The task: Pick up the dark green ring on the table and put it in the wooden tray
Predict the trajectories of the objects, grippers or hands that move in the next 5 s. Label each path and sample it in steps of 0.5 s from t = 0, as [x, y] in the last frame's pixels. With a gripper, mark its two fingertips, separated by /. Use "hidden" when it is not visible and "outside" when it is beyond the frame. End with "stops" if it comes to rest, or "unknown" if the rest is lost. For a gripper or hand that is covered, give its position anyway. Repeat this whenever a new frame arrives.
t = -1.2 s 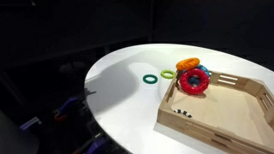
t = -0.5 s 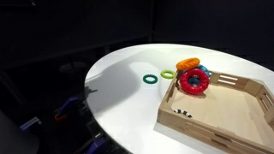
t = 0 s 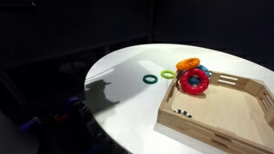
dark green ring: [150, 79] [150, 79] [150, 79] [150, 79] [150, 79] [150, 79] [150, 79] [150, 79] [149, 79] [157, 73] [165, 66]
gripper: outside [158, 11]/[143, 13] [160, 17]/[145, 18] [161, 25]/[145, 23] [158, 45]/[143, 40] [157, 65]/[144, 58] [157, 78]/[145, 69] [156, 83]/[144, 74] [155, 86]/[143, 76] [152, 85]/[145, 79] [158, 73]/[150, 67]

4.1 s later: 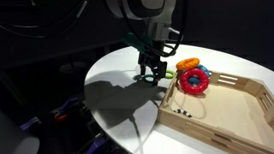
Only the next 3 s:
dark green ring: [149, 79] [158, 72] [167, 65] [176, 59] [187, 76] [182, 97] [182, 98]
gripper: [155, 86]/[143, 76] [153, 85]/[145, 78] [159, 71]/[151, 65] [175, 65]/[167, 59] [190, 70]/[180, 59] [178, 65]/[165, 53] [173, 43]/[156, 37]

